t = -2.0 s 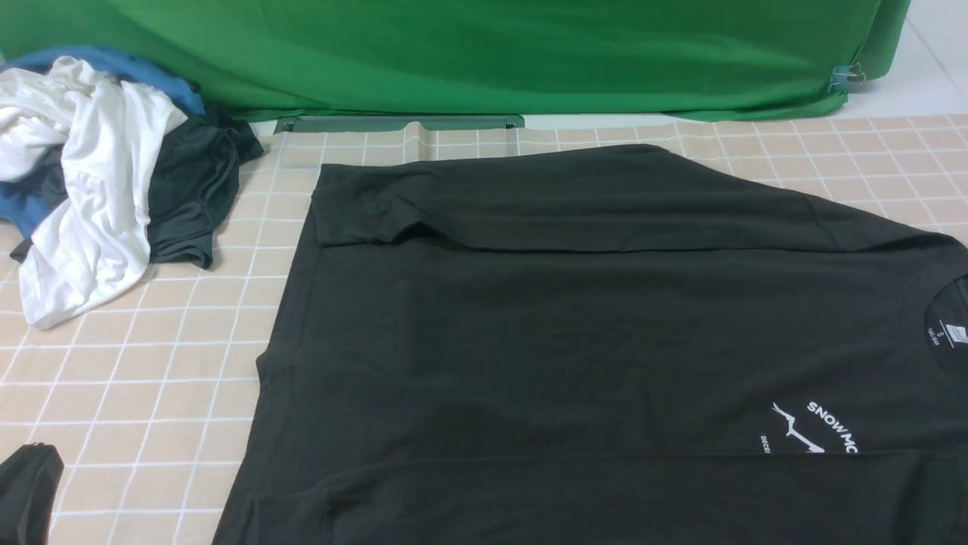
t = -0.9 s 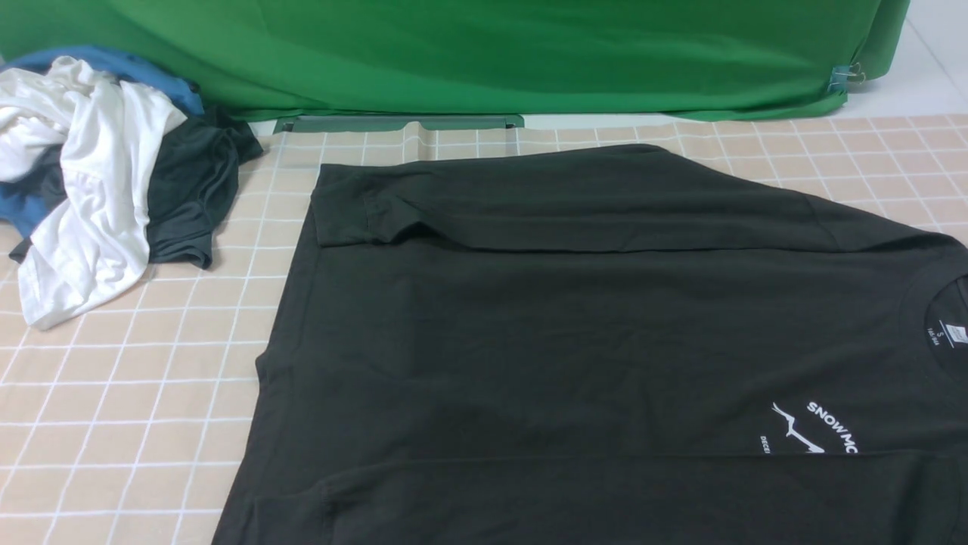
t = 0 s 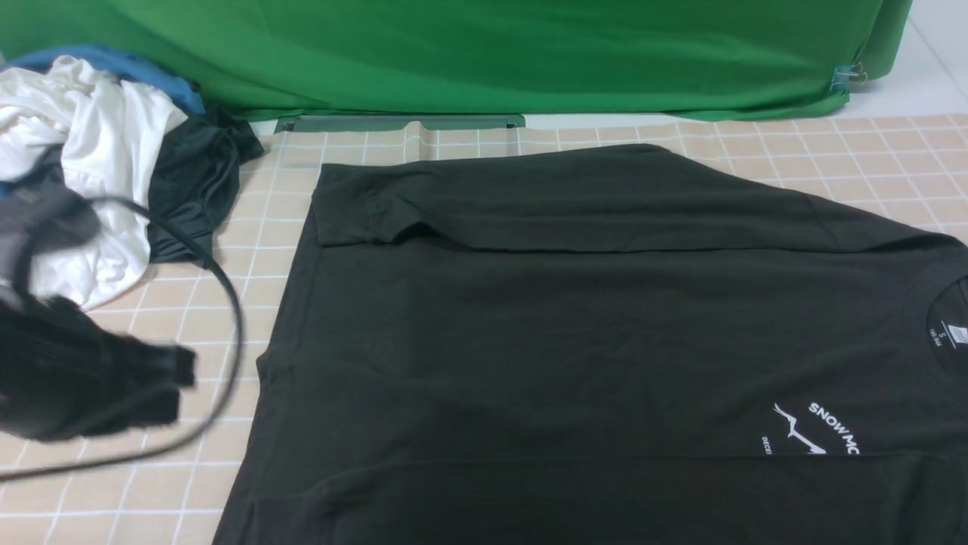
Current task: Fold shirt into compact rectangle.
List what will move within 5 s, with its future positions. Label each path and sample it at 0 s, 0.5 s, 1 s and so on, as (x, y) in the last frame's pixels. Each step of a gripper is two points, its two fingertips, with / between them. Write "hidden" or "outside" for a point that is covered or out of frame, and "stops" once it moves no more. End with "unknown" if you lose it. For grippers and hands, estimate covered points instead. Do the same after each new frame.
robot's left gripper: (167, 404)/(169, 404) (257, 519)/(260, 520) (263, 507)/(312, 515) (280, 519)/(284, 519) (269, 345)/(274, 346) (284, 240)/(289, 241) (279, 279)/(301, 284) (284, 206)/(337, 202) (322, 233)/(362, 231) (342, 227)/(347, 227) (297, 185)/(303, 185)
robot's right gripper: outside outside (960, 275)/(966, 274) (960, 266)/(966, 265) (961, 256)/outside (963, 241)/outside stops

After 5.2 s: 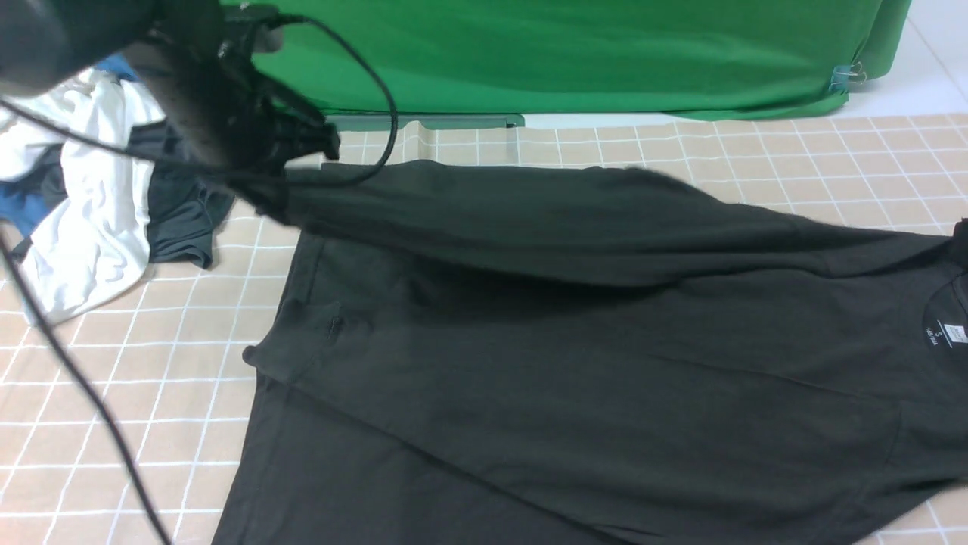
dark gray long-sleeve shirt: (591, 368) (591, 369) (591, 369) (591, 369) (591, 369) (584, 374) (568, 383) (564, 386) (572, 381) (570, 343) (560, 285)
robot's left gripper: (271, 201)/(277, 201) (265, 342)/(271, 342) (242, 352)/(284, 356) (204, 543)/(220, 543) outside outside outside outside outside (162, 297)/(167, 295) (244, 160)/(248, 159)
robot's right gripper: (961, 241)/outside (961, 242)/outside (958, 248)/outside (898, 316)/(915, 312) (875, 316)/(891, 313) (880, 341)/(899, 336) (841, 527)/(860, 512) outside/(836, 543) outside (806, 376)/(811, 372) (770, 243)/(775, 240)

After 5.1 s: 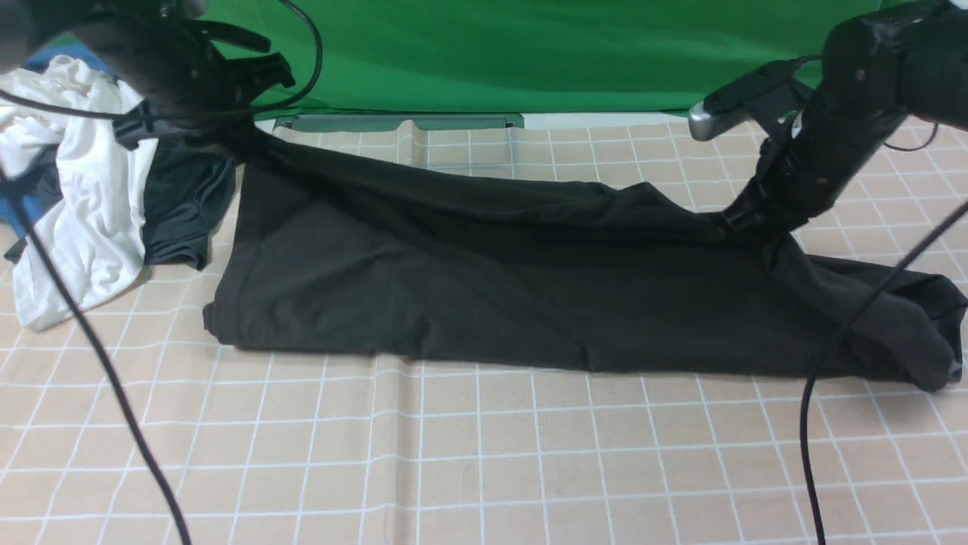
dark gray long-sleeve shirt: (558, 274) (566, 274) (572, 274) (572, 274) (572, 274) (573, 275) (575, 276) (579, 281) (581, 283) (583, 283) (599, 280)
robot's left gripper: (255, 153)/(259, 152) (258, 139)/(271, 135) (350, 173)/(354, 172) (437, 197)/(439, 196) (431, 210)/(433, 210) (363, 249)/(365, 249) (359, 299)/(361, 299) (362, 299)/(364, 299) (348, 236)/(350, 236) (333, 200)/(335, 200) (351, 223)/(353, 223)
robot's right gripper: (759, 233)/(764, 231) (736, 195)/(765, 177) (621, 227)/(624, 225) (625, 179)/(628, 178) (758, 113)/(761, 112) (963, 280)/outside (929, 349)/outside outside (930, 283)/outside (904, 312)/(916, 313) outside

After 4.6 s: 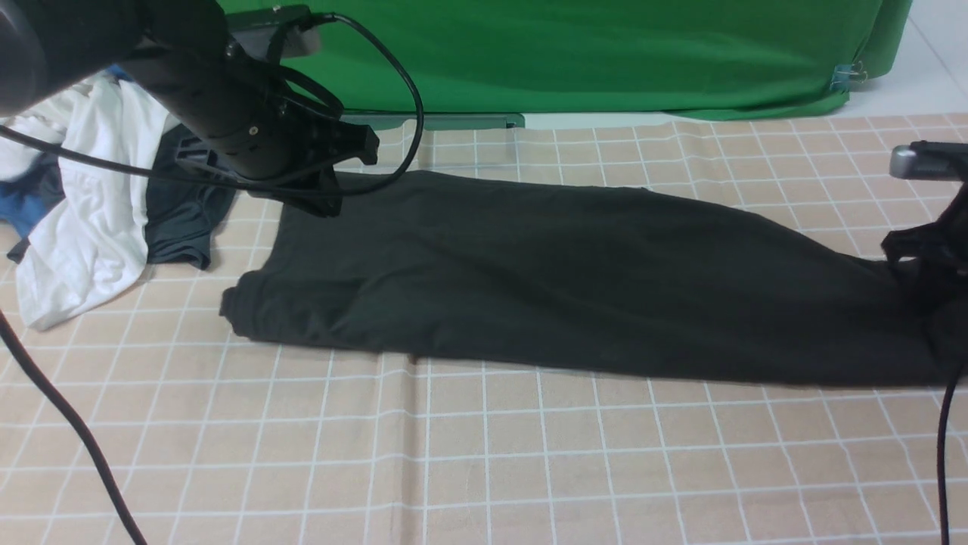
dark gray long-sleeve shirt: (584, 283) (603, 279) (622, 275) (602, 271) (523, 267) (498, 268) (493, 271) (493, 272) (481, 276) stops
robot's left gripper: (331, 203)/(333, 203) (358, 247)/(360, 247) (333, 313)/(335, 313) (233, 180)/(236, 180) (236, 167)/(238, 167) (241, 167)/(244, 166) (304, 163)/(306, 163) (364, 278)/(366, 278) (322, 300)/(324, 299) (313, 264)/(315, 264) (323, 281)/(325, 281)
robot's right gripper: (921, 311)/(933, 311) outside outside (737, 142)/(749, 144) (458, 138)/(470, 141) (351, 186)/(381, 194) (526, 109)/(539, 109) (622, 218)/(626, 218) (629, 337)/(632, 336) (611, 297)/(615, 296) (613, 353)/(617, 352)

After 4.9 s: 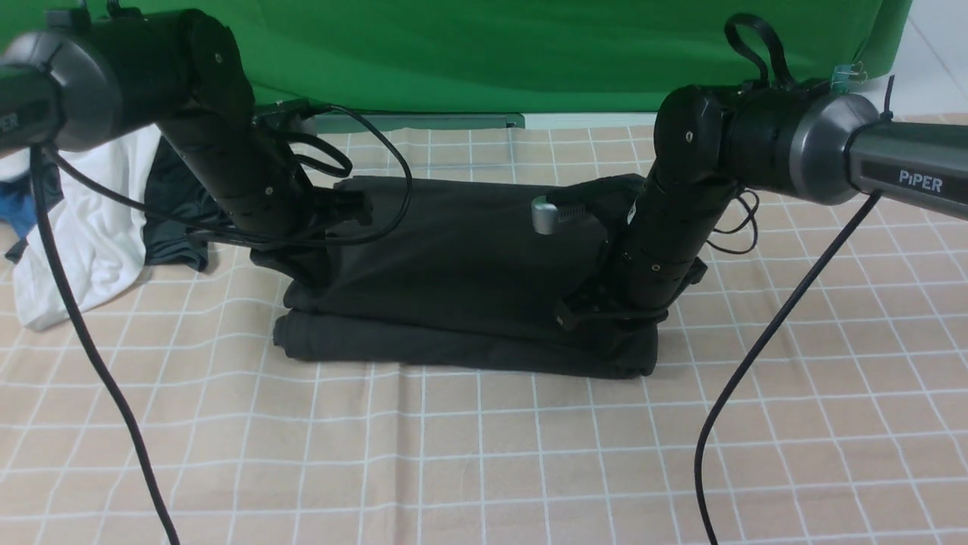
dark gray long-sleeve shirt: (478, 277) (498, 276) (498, 276) (498, 276) (489, 278) (453, 303) (445, 306) (458, 324) (455, 380) stops
robot's left gripper: (323, 279)/(325, 278) (321, 283)/(323, 282) (305, 291)/(318, 291) (300, 329)/(368, 328) (324, 332)/(338, 332) (269, 357)/(285, 358) (275, 344)/(290, 345) (276, 366)/(291, 366) (253, 444)/(276, 444) (265, 335)/(313, 333) (292, 438)/(294, 437)
robot's right gripper: (603, 354)/(606, 352) (641, 343)/(644, 341) (707, 283)/(712, 282) (701, 280)/(707, 278) (701, 282)/(710, 280) (677, 305)/(710, 297) (584, 375)/(631, 363) (632, 384)/(640, 381) (678, 460)/(704, 450) (654, 366)/(659, 364) (618, 446)/(622, 445)

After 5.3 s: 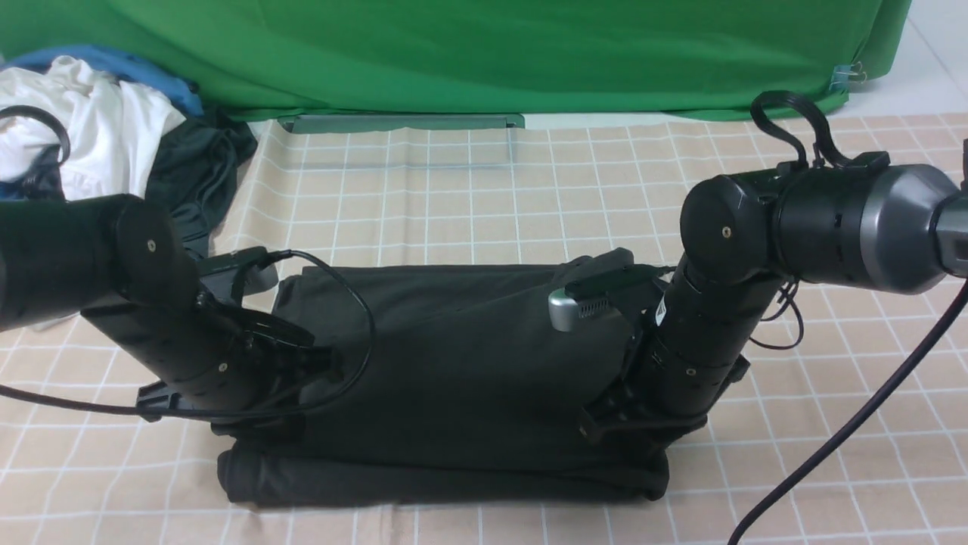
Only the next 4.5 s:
robot's left gripper: (291, 436)/(293, 435) (218, 336)/(221, 336) (21, 308)/(25, 308) (12, 344)/(15, 345) (12, 344)/(15, 345) outside (32, 459)/(35, 460) stops
robot's right gripper: (633, 459)/(636, 457) (748, 215)/(752, 213) outside outside outside outside outside outside outside outside

